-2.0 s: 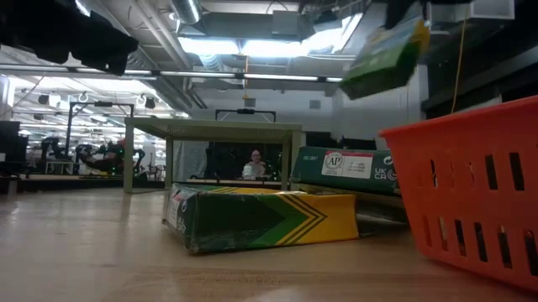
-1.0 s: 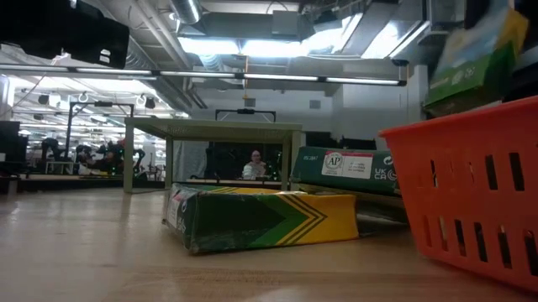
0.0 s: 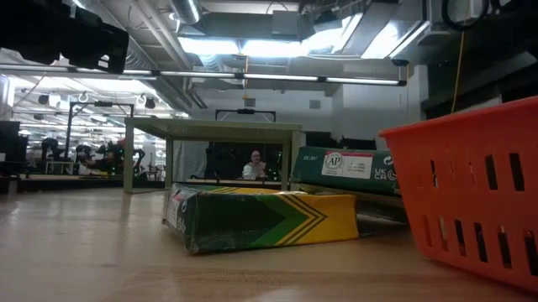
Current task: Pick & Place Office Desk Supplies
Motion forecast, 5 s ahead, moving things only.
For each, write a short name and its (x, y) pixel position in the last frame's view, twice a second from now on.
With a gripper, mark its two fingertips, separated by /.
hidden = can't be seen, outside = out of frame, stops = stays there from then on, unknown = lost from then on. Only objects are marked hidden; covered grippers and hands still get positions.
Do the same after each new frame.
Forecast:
left gripper: (119, 70)/(127, 39) (117, 72)/(127, 41) (116, 75)/(127, 43) (115, 78)/(127, 45) (115, 80)/(127, 47) (114, 81)/(127, 49) (114, 79)/(127, 47) (111, 86)/(125, 55) (122, 81)/(136, 46) (149, 89)/(163, 51) (195, 122)/(206, 83)
right gripper: outside outside outside outside outside outside outside outside outside (342, 44)/(331, 26) (332, 48)/(321, 32)

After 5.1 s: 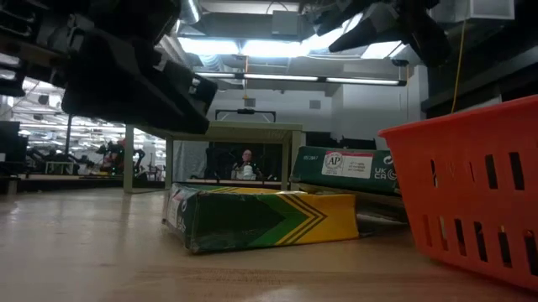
green and yellow crayon box: (259, 217) (259, 217) (259, 217) (261, 216) (262, 216) (247, 213) (241, 209) (269, 205) stops
green crayon box with white label: (353, 173) (353, 173) (353, 173) (360, 176) (365, 179) (369, 197) (374, 213) (379, 209) stops
left gripper: (204, 128)/(215, 89) (209, 140)/(222, 99) (219, 169)/(234, 115) (234, 184)/(244, 122) (246, 185)/(248, 122) (250, 188)/(250, 127) (258, 190)/(253, 133) (277, 176)/(257, 126) (274, 121)/(254, 89) (261, 127)/(251, 111) (265, 150)/(252, 138)
right gripper: (330, 49)/(319, 33) (328, 51)/(316, 36) (325, 54)/(313, 39) (324, 55)/(312, 40) (324, 55)/(312, 40) (322, 54)/(311, 39) (321, 52)/(309, 38) stops

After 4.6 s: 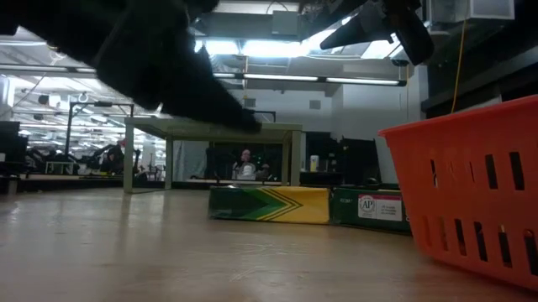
green and yellow crayon box: (269, 205) (268, 203) (267, 200) (266, 198) (266, 194) (268, 205) (268, 205) (273, 204) (278, 203) (284, 202) (293, 198)
green crayon box with white label: (379, 209) (380, 209) (382, 209) (382, 209) (383, 207) (385, 210) (385, 210) (385, 210) (388, 210) (393, 210) (402, 210)
left gripper: (258, 128)/(250, 116) (267, 155)/(253, 143) (276, 182)/(255, 171) (284, 203)/(256, 193) (286, 206)/(259, 193) (287, 220)/(261, 201) (286, 201)/(268, 194) (299, 183)/(280, 181) (310, 181)/(289, 180) (318, 190)/(295, 186) (328, 199)/(304, 193)

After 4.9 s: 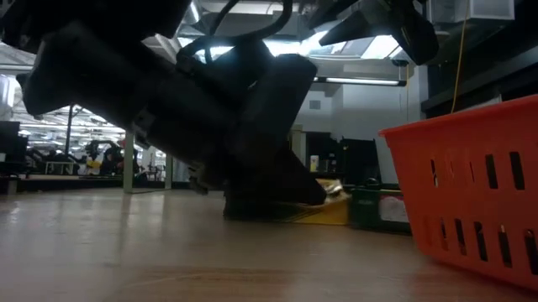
green and yellow crayon box: (288, 200) (311, 188) (330, 179) (330, 179) (330, 179) (326, 180) (308, 92) (369, 39) (461, 13) hidden hidden
green crayon box with white label: (397, 210) (422, 213) (442, 216) stops
orange plastic basket: (481, 190) (489, 189) (496, 188) stops
left gripper: (324, 197)/(300, 191) (347, 206)/(321, 199) (367, 213)/(338, 206) (367, 213)/(338, 206) (367, 215)/(338, 206) (365, 213)/(337, 206) (369, 226)/(343, 216) (387, 239)/(364, 229) (403, 252)/(388, 245) (409, 260)/(398, 254) (409, 263)/(399, 257)
right gripper: (320, 43)/(308, 26) (322, 43)/(309, 26) (328, 53)/(315, 34) (346, 102)/(339, 79) (352, 153)/(358, 145) (353, 165)/(362, 160) (331, 78)/(343, 76) (383, 22)/(396, 23) outside outside outside

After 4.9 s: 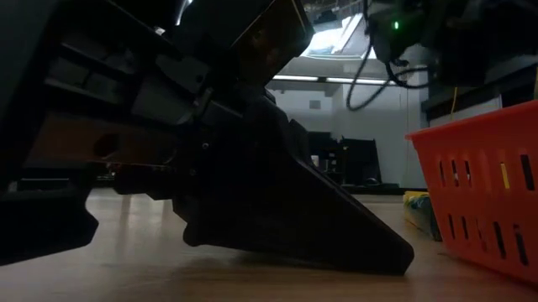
right gripper: outside outside outside (525, 185)/(535, 180) (523, 182)/(535, 177) (520, 179)/(534, 173) (517, 176)/(534, 169) (509, 134)/(528, 127) (500, 92)/(521, 84) (517, 134)/(534, 128) (521, 159)/(535, 153)

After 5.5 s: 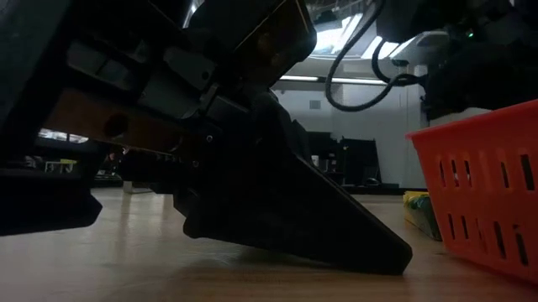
right gripper: (521, 176)/(535, 169) (521, 183)/(535, 176) (519, 185)/(534, 178) (520, 188)/(534, 181) (521, 191)/(535, 184) (521, 193)/(535, 186) (522, 186)/(536, 180) (522, 169)/(536, 163) (525, 141)/(536, 134) outside outside

